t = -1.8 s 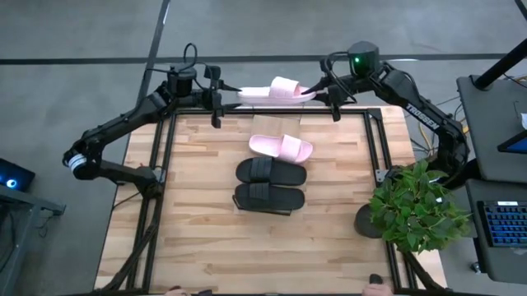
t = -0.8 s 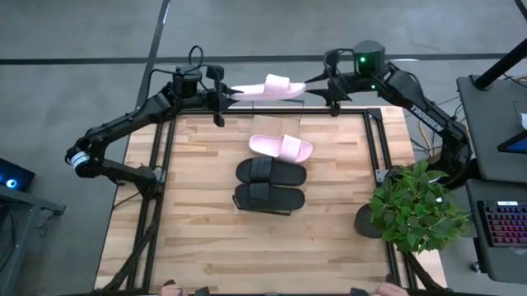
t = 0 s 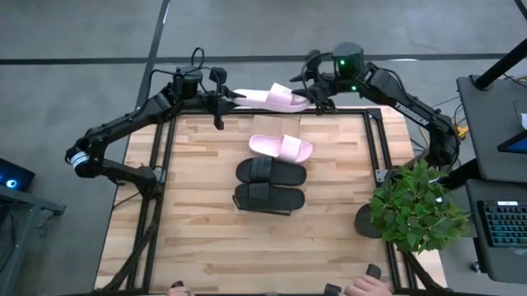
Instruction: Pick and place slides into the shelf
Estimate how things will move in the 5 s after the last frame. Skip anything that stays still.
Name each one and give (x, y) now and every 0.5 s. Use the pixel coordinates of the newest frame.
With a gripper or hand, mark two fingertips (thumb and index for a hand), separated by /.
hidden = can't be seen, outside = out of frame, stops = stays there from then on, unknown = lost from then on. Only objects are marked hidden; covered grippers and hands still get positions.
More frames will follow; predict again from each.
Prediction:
pink slide sandal: (272, 99) (270, 93) (271, 95) (269, 94) (266, 96) (268, 105) (274, 114) (279, 119) (282, 123) stops
hand on the right: (375, 279)/(345, 291) (380, 285)/(353, 293) (374, 284)/(343, 293) (368, 280)/(339, 292) (358, 273)/(328, 291) (351, 267)/(319, 289) (351, 266)/(319, 287) (352, 265)/(321, 285) (353, 265)/(322, 285) (355, 263)/(324, 281) (362, 262)/(331, 274)
robot's left gripper: (245, 98)/(244, 100) (244, 94)/(244, 97) (246, 94)/(246, 97) (248, 95)/(247, 97) (240, 85)/(242, 98) (232, 92)/(233, 108) (226, 93)/(227, 110) stops
robot's right gripper: (292, 91)/(290, 83) (295, 90)/(293, 80) (291, 94)/(288, 84) (285, 91)/(284, 90) (283, 93)/(283, 93) (281, 95)/(281, 95) (283, 107)/(283, 107) (287, 114)/(287, 114) (291, 120)/(291, 120) (293, 120)/(291, 118) (299, 116)/(295, 109)

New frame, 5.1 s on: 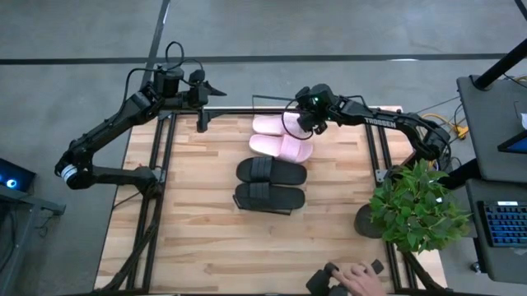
robot's left gripper: (225, 95)/(226, 111) (225, 95)/(226, 111) (230, 100)/(230, 111) (233, 138)/(233, 138) (220, 162)/(220, 162) (195, 159)/(195, 159) (202, 169)/(202, 169) (207, 162)/(207, 162) stops
robot's right gripper: (301, 114)/(297, 107) (297, 110)/(295, 102) (278, 98)/(279, 93) (283, 100)/(283, 96) (284, 97)/(284, 94) (284, 103)/(284, 99) (283, 106)/(284, 102) (283, 109)/(283, 106) (283, 121)/(283, 120) (305, 148)/(305, 148) (320, 160)/(320, 160)

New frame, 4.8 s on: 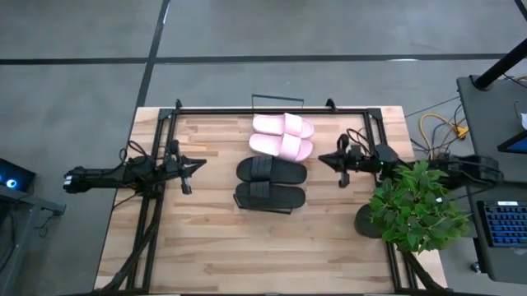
robot's left gripper: (207, 162)/(207, 162) (207, 162)/(207, 162) (207, 165)/(207, 165) (207, 167)/(207, 167) (207, 174)/(207, 174) stops
robot's right gripper: (317, 157)/(317, 156) (324, 172)/(324, 172) (331, 173)/(331, 173) (338, 164)/(338, 164) (335, 164)/(335, 164) (335, 165)/(335, 165) (333, 172)/(333, 172) stops

